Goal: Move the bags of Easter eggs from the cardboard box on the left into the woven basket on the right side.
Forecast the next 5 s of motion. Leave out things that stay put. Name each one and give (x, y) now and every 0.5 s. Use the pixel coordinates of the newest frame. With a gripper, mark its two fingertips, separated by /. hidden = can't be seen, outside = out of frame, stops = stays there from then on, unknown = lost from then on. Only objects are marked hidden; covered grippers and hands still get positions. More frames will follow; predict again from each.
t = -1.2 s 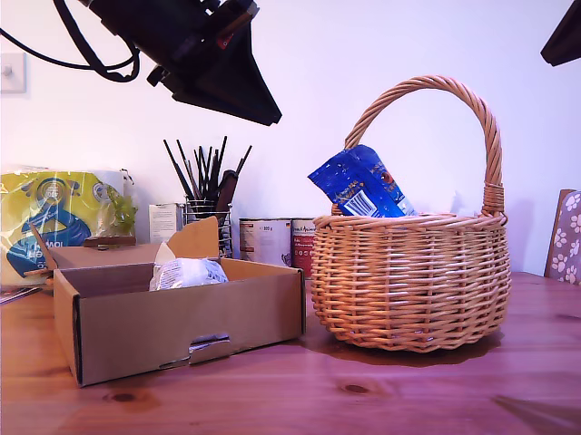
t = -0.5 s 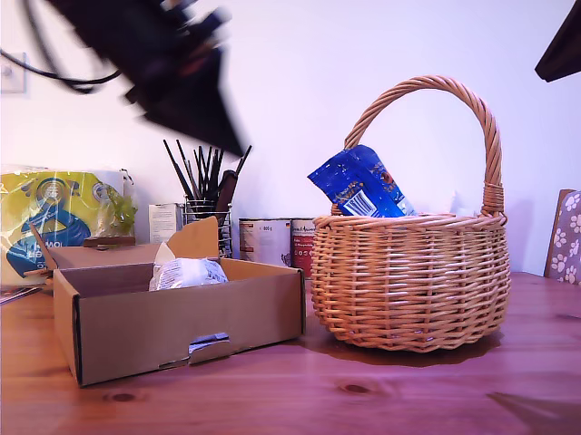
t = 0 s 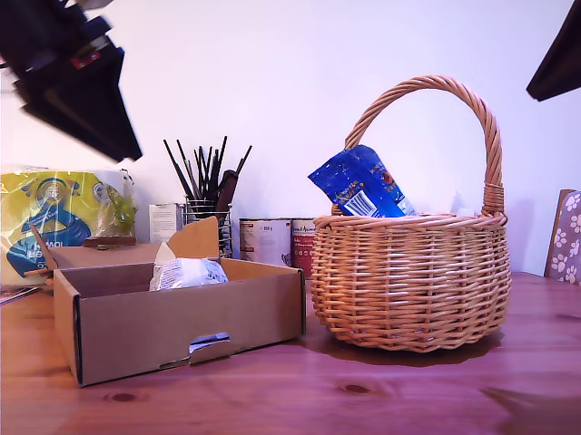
white bag of Easter eggs: (189, 285) (193, 283) (197, 281) (200, 278) (190, 187) (221, 89) (277, 98) (338, 132) (399, 165) (409, 184) (406, 198)
blue bag of Easter eggs: (367, 195) (367, 195) (367, 195) (367, 195) (367, 195) (367, 195) (363, 196) (359, 198) (355, 199) stops
left gripper: (118, 161)/(139, 158) (142, 213)/(162, 205) (166, 266)/(185, 252) (189, 305)/(202, 290) (187, 208)/(194, 197) (220, 111)/(227, 102) (276, 119)/(283, 109) (335, 151)/(343, 140) (395, 184)/(403, 171) (374, 184)/(407, 179) (334, 177)/(397, 180)
right gripper: (538, 101)/(527, 90) (512, 89)/(500, 77) (486, 77)/(474, 64) (465, 69)/(453, 54) (482, 82)/(471, 70) outside outside outside outside outside outside

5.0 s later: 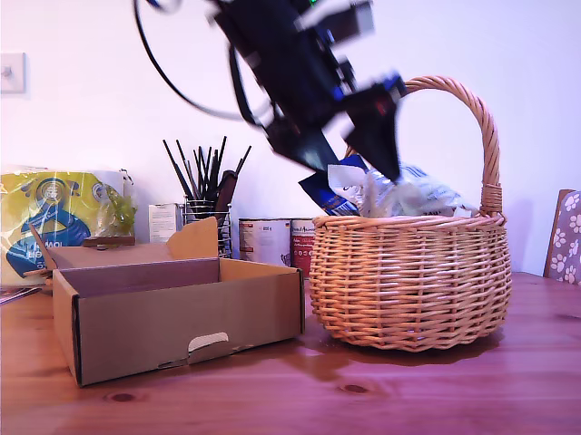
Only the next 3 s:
left gripper: (334, 177)/(397, 180) (326, 110)/(342, 105) (265, 97)/(277, 92) (203, 84)/(211, 79) outside outside outside

